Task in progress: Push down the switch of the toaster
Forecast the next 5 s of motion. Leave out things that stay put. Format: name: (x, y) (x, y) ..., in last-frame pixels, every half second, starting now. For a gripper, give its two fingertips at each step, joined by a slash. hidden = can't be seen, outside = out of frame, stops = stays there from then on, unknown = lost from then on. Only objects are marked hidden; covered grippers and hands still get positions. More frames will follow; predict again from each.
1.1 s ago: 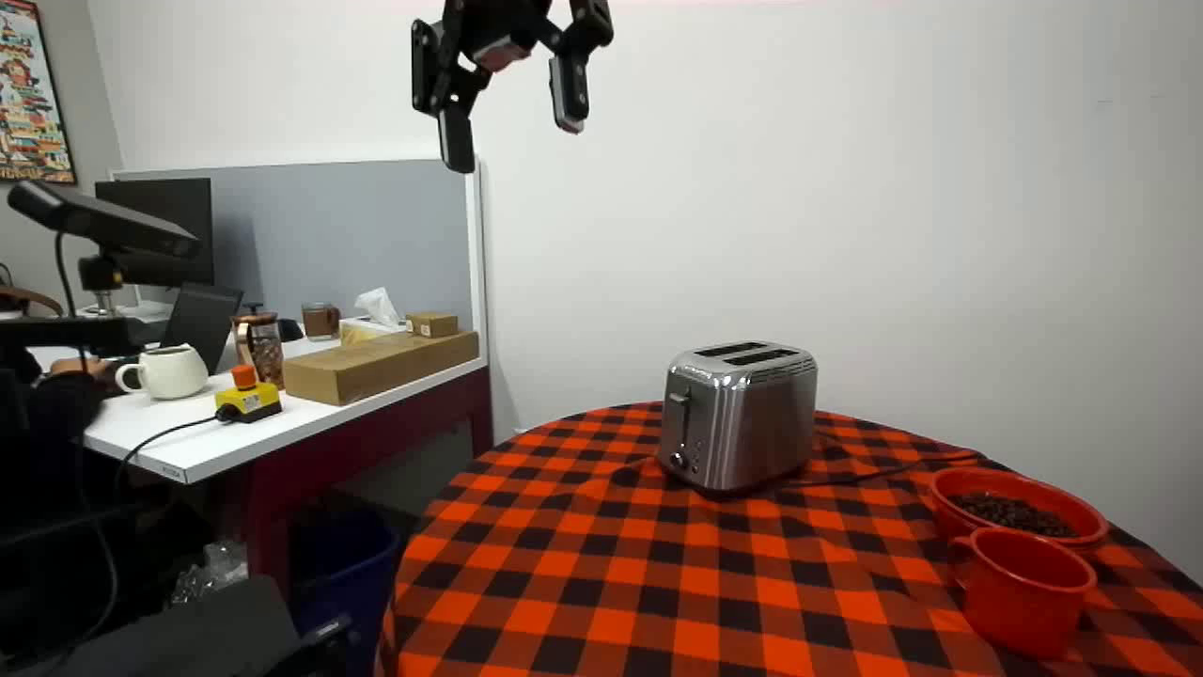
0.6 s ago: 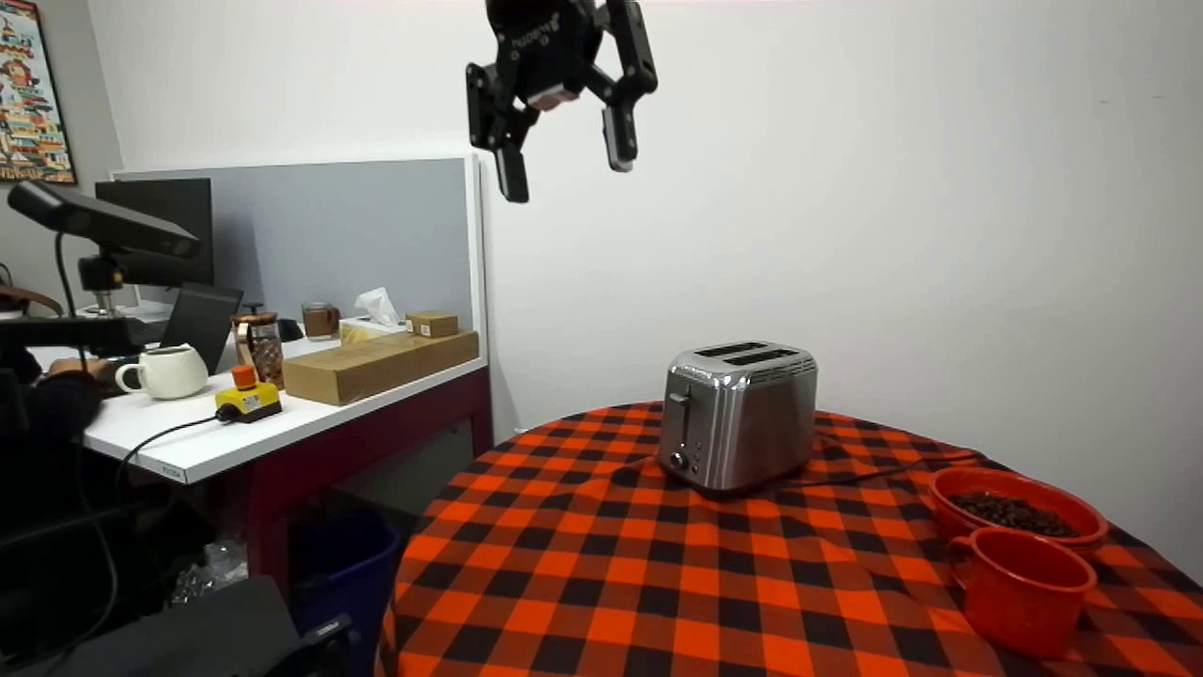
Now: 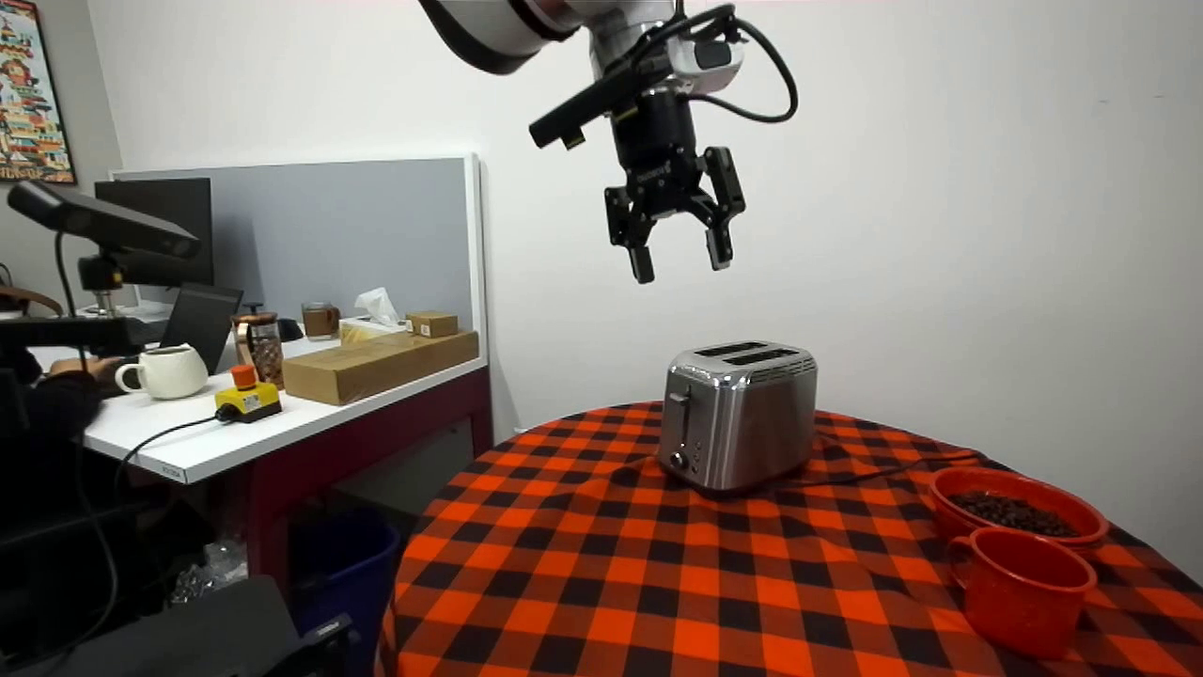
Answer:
toaster lever switch: (677, 397) (677, 397) (677, 397) (677, 397) (678, 397) (680, 405) (679, 430) (679, 442) stops
gripper: (721, 269)/(652, 283) (703, 315)/(656, 319) (685, 349)/(670, 350) (692, 377)/(691, 377) (694, 387)/(694, 387) (689, 398)/(689, 398) (685, 426)/(684, 426) (682, 436)/(681, 436) (683, 433)/(656, 433) (660, 393)/(610, 389) (593, 388)/(534, 386)

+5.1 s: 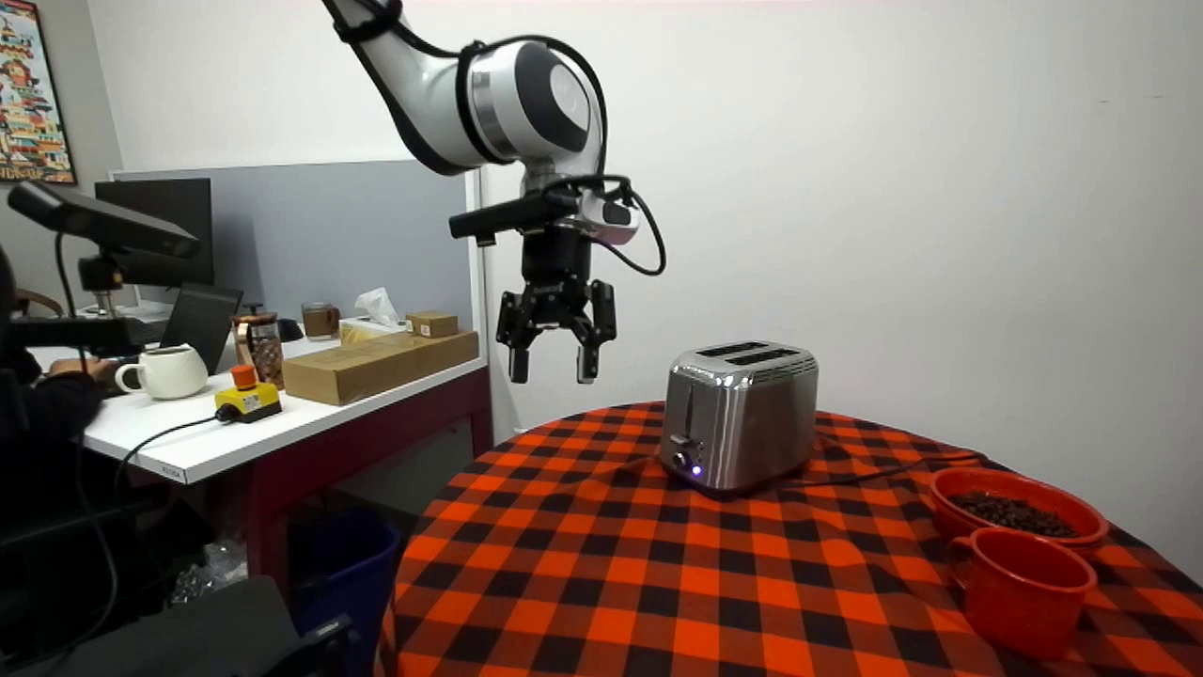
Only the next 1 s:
gripper: (587, 384)/(526, 384) (575, 352)/(506, 363) (573, 355)/(503, 366)

